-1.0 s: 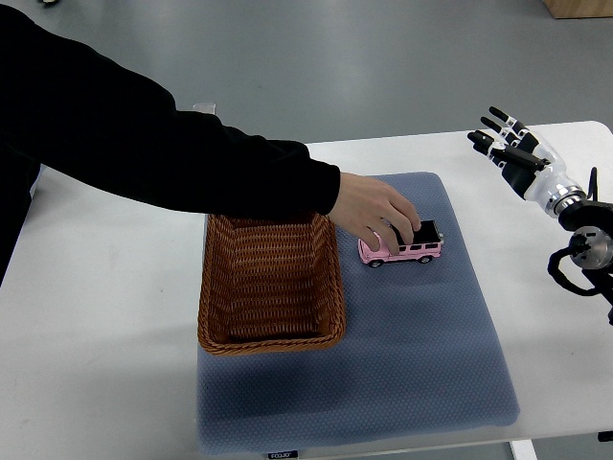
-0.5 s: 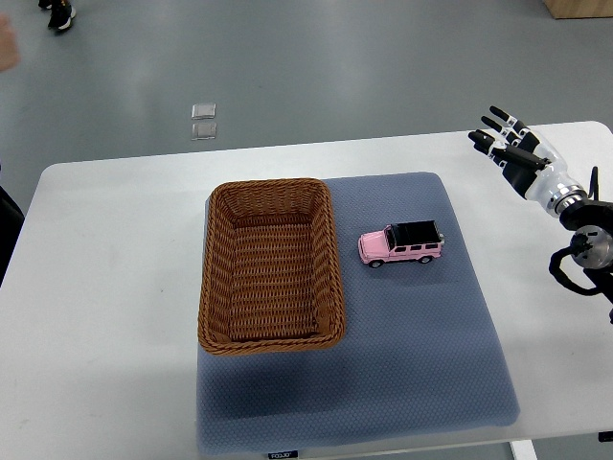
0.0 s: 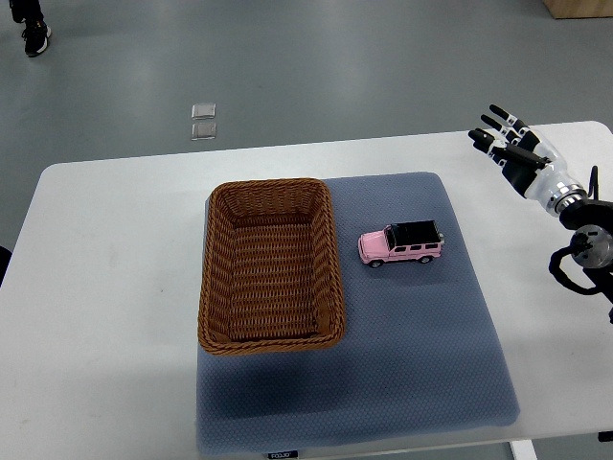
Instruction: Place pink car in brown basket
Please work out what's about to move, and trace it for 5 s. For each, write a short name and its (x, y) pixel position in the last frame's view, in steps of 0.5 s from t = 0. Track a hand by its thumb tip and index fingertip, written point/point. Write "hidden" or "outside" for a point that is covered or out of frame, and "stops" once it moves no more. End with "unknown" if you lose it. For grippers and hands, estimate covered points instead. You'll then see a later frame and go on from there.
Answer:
pink toy car: (401, 243) (401, 243) (401, 243) (401, 243) (401, 243) (401, 243) (399, 243) (397, 220) (345, 214) (260, 231) (254, 237)
right robot hand: (491, 150)/(470, 133) (478, 157)/(453, 145) (425, 192)/(407, 138) (420, 227)/(378, 174) (424, 251)/(378, 202) (424, 259)/(385, 213) (421, 255)/(391, 220) (419, 228)/(395, 198) (369, 220)/(343, 188) (287, 233)/(255, 199) (301, 194)/(281, 151)

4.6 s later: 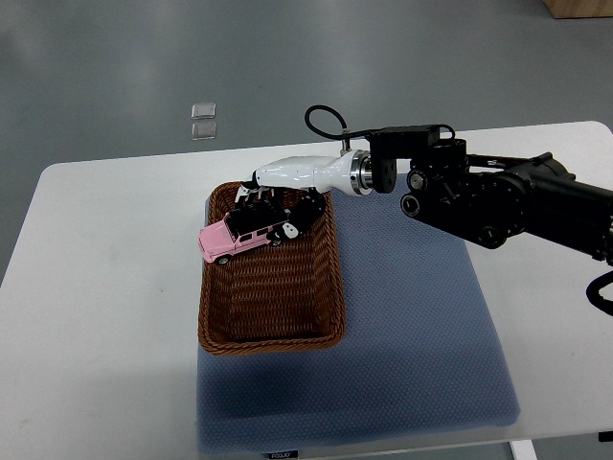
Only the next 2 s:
pink toy car: (243, 234) (256, 237) (269, 241) (274, 242) (274, 242)
right robot hand: (271, 236)/(238, 201) (308, 184)/(292, 139) (345, 133)/(346, 77) (454, 112)/(482, 79) (474, 126)/(502, 105)

